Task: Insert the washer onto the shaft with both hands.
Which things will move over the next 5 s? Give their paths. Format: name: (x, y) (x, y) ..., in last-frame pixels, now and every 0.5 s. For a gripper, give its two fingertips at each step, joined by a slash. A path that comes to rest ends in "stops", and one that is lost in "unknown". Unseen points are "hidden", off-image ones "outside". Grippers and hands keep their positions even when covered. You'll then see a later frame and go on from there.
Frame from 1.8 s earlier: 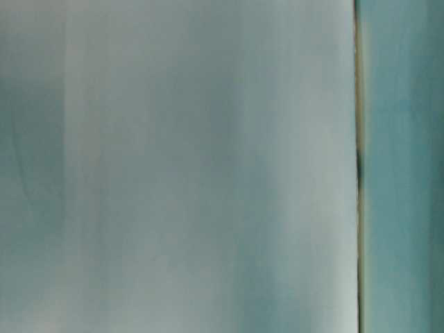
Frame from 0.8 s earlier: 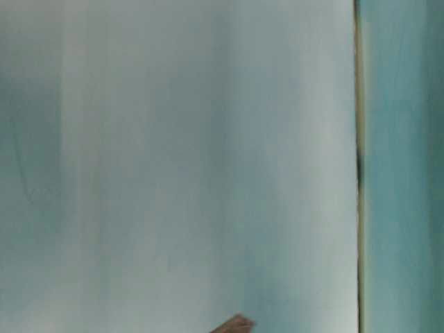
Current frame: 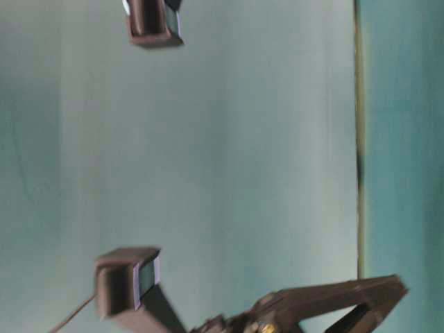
left gripper: (404, 287)/(398, 280) (443, 297)/(443, 290) (443, 305)/(443, 290) (443, 312)/(443, 291) (443, 305)/(443, 280) (443, 319)/(443, 285) (443, 309)/(443, 282) (443, 299)/(443, 279) stops
right gripper: outside (423, 2)/(420, 10) (434, 1)/(428, 18) (443, 0)/(436, 26) (443, 6)/(443, 25) (443, 6)/(443, 21) (443, 3)/(443, 16) (443, 1)/(443, 12) stops

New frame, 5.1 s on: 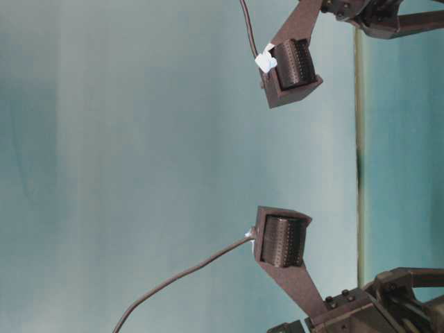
metal shaft with threaded end: hidden hidden hidden hidden hidden hidden hidden (442, 71) (429, 77) (427, 79) (425, 92)
silver metal washer: hidden hidden hidden hidden hidden hidden hidden (431, 236) (400, 218) (391, 213) (387, 210)
left gripper: (443, 298)/(443, 280) (443, 293)/(443, 280) (443, 288)/(443, 280) (443, 287)/(443, 280) (443, 287)/(443, 281) (443, 282)/(443, 276) (443, 261)/(443, 255) (436, 234)/(426, 227) (406, 213)/(391, 207) (397, 207)/(381, 201) (393, 203)/(378, 199)
right gripper: (443, 0)/(443, 12) (443, 1)/(443, 12) (443, 3)/(443, 12) (443, 5)/(443, 13) (443, 7)/(443, 14) (443, 15)/(443, 21) (443, 26)/(443, 32) (443, 33)/(443, 41) (441, 46)/(433, 54) (442, 47)/(432, 56) (441, 63)/(430, 70)

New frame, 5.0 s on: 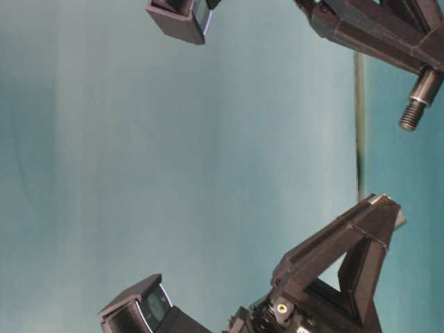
metal shaft with threaded end: (425, 92) (431, 102) (428, 110) (423, 117) (420, 122) (419, 123) (418, 123) (419, 124) (416, 129) stops
silver metal washer: (388, 212) (382, 197) (383, 184) (386, 171) (391, 163) (397, 155) (401, 146) (407, 139) (418, 129) (423, 125) (422, 123)
left gripper: (393, 205)/(378, 200) (387, 190)/(373, 187) (387, 175)/(373, 174) (389, 162)/(377, 162) (395, 152)/(382, 154) (402, 143)/(388, 146) (405, 134)/(393, 137) (411, 128)/(398, 132) (422, 116)/(409, 121) (427, 111)/(414, 118) (436, 111)/(408, 122)
right gripper: (441, 62)/(429, 69) (443, 73)/(435, 80) (443, 82)/(434, 88) (441, 91)/(430, 96) (441, 96)/(428, 101) (441, 99)/(427, 102) (440, 101)/(426, 103) (442, 103)/(428, 105) (439, 109)/(424, 108) stops

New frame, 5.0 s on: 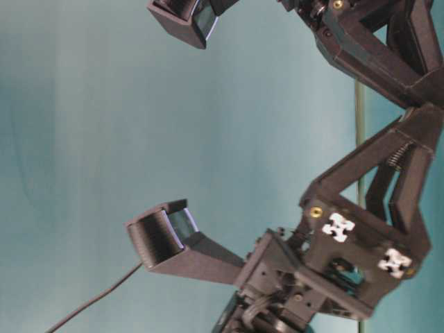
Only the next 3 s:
left gripper: (437, 111)/(407, 123) (419, 154)/(391, 157) (405, 200)/(379, 195) (392, 247)/(369, 234) (390, 274)/(368, 257) (389, 281)/(367, 262) (386, 282)/(365, 264)

